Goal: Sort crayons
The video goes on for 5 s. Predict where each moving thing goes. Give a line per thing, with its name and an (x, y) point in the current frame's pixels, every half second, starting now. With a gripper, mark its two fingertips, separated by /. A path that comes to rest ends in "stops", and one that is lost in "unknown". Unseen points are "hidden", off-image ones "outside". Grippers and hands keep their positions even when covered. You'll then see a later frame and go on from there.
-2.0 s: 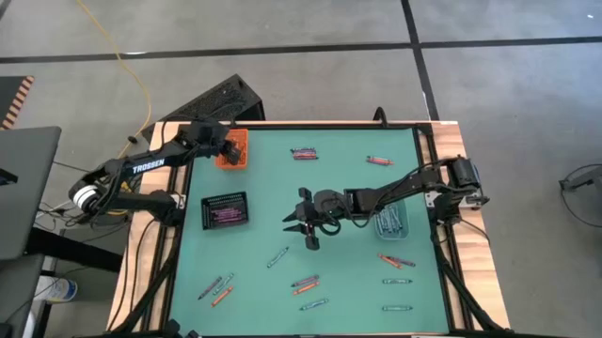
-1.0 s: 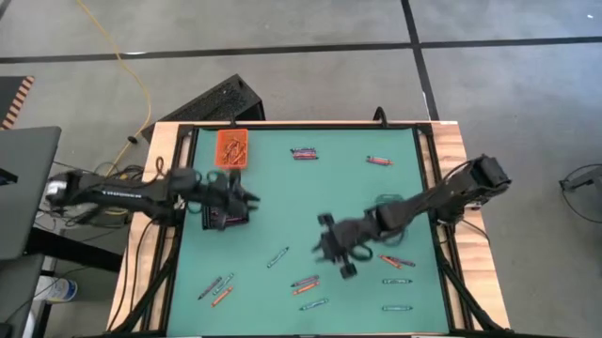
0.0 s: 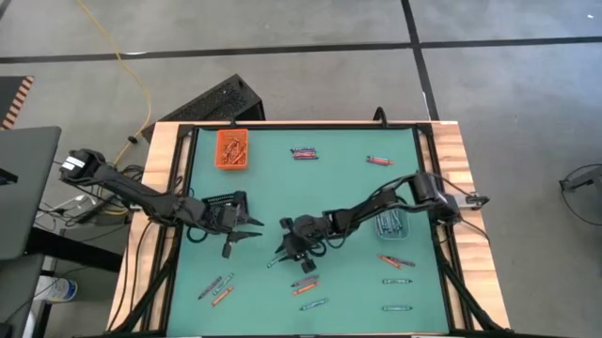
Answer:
blue crayon: (277, 257) (277, 254) (277, 253) hidden hidden hidden hidden hidden hidden (388, 218) (388, 218)
robot's right gripper: (279, 259)/(276, 252) (286, 254)/(284, 250) (293, 251)/(293, 251) (336, 243)/(336, 243) (388, 219)/(388, 219) (405, 211)/(406, 211) (394, 213)/(398, 211) (363, 217)/(366, 213) (342, 246)/(342, 242) (361, 274)/(361, 270) (391, 273)/(391, 269)

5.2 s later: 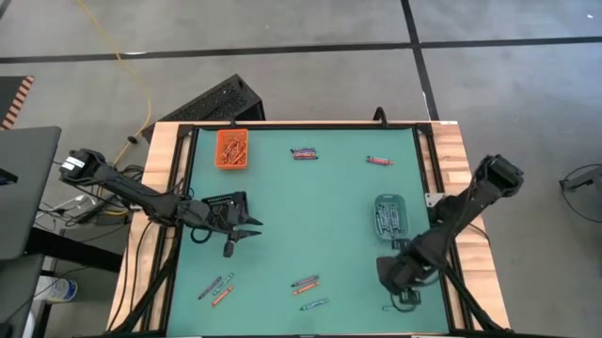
robot's right gripper: (399, 280)/(398, 276) (394, 285)/(394, 281) (395, 283)/(394, 279) (395, 283)/(395, 278) (398, 281)/(398, 277) (393, 277)/(393, 274) (384, 269)/(384, 269) (374, 218)/(374, 218) (383, 210)/(386, 207) (376, 241)/(379, 236) (399, 265)/(400, 259)

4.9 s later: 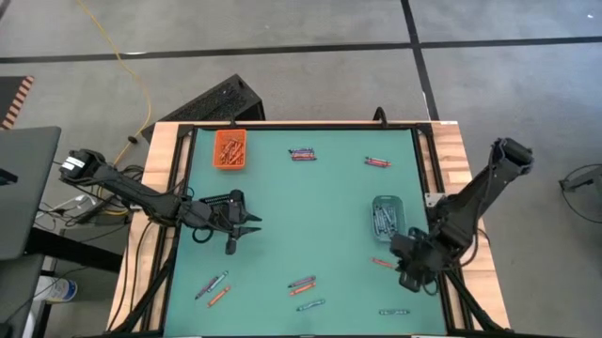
orange crayon: (382, 263) (382, 263) (381, 263) (381, 264) (372, 266) (326, 259) (296, 245) (288, 248) (289, 245) stops
robot's left gripper: (262, 221)/(261, 228) (262, 220)/(262, 227) (262, 220)/(261, 227) (262, 219)/(262, 226) (262, 218)/(262, 226) (272, 225)/(271, 232) (282, 241)/(279, 249) (283, 242)/(281, 250) (282, 245)/(280, 253) (287, 246)/(285, 254) (287, 246)/(287, 248)
robot's right gripper: (397, 270)/(398, 264) (384, 267)/(384, 261) (387, 270)/(387, 264) (389, 267)/(390, 261) (385, 265)/(385, 265) (319, 265)/(319, 265) (287, 248)/(287, 248) (285, 250)/(285, 250) (284, 246)/(284, 246) stops

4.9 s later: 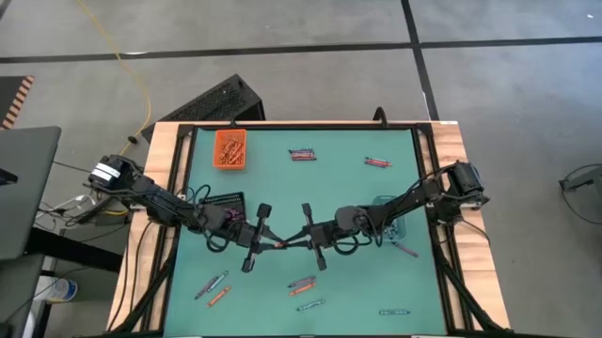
orange crayon: (285, 243) (271, 214) (242, 154) (231, 149) stops
robot's left gripper: (287, 246)/(287, 248) (285, 230)/(285, 231) (239, 147)/(240, 147) (228, 144)/(231, 145) (236, 149)/(240, 152) (243, 210)/(243, 215) (235, 266)/(233, 273) (260, 276)/(257, 283) (269, 267)/(266, 275) (270, 269)/(267, 276) (274, 265)/(270, 273)
robot's right gripper: (283, 244)/(283, 244) (291, 242)/(290, 236) (297, 240)/(296, 233) (295, 236)/(294, 230) (297, 237)/(296, 231) (297, 236)/(296, 230) (300, 242)/(299, 236) (313, 281)/(311, 276) (312, 283)/(310, 278) (316, 274)/(315, 272) (307, 272)/(307, 272)

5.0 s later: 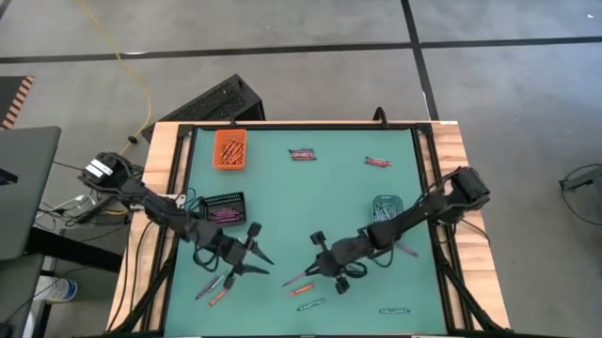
purple crayon: (294, 279) (284, 259) (279, 247) (276, 241) (273, 236) (273, 224) (250, 202) hidden hidden hidden hidden
robot's left gripper: (274, 265)/(270, 273) (275, 253)/(272, 261) (276, 242)/(275, 250) (273, 239)/(272, 248) (275, 234)/(274, 243) (276, 233)/(276, 234) (243, 201)/(243, 202) (230, 211)/(230, 213) (229, 207)/(230, 213) (247, 203)/(248, 209) (247, 212)/(248, 219)
robot's right gripper: (307, 272)/(307, 272) (287, 256)/(287, 256) (285, 247)/(285, 247) (284, 241)/(284, 241) (282, 235)/(282, 235) (283, 238)/(282, 233) (295, 232)/(295, 222) (294, 232)/(293, 222) (295, 229)/(295, 219) (321, 176)/(323, 170) (311, 160)/(313, 154)

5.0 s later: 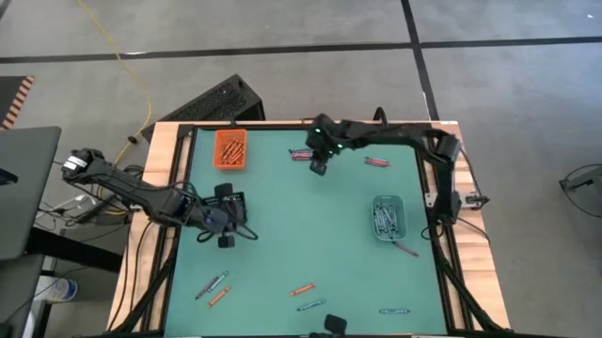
blue crayon: (301, 150) (299, 147) (292, 138) (297, 144) (297, 144) (297, 144) (298, 145) hidden hidden hidden hidden
robot's right gripper: (311, 160)/(313, 154) (307, 155)/(308, 149) (315, 158)/(317, 154) (313, 155)/(314, 151) (312, 155)/(314, 149) (309, 155)/(311, 147) (306, 160)/(307, 154) (299, 172)/(300, 165) (309, 177)/(310, 170) stops

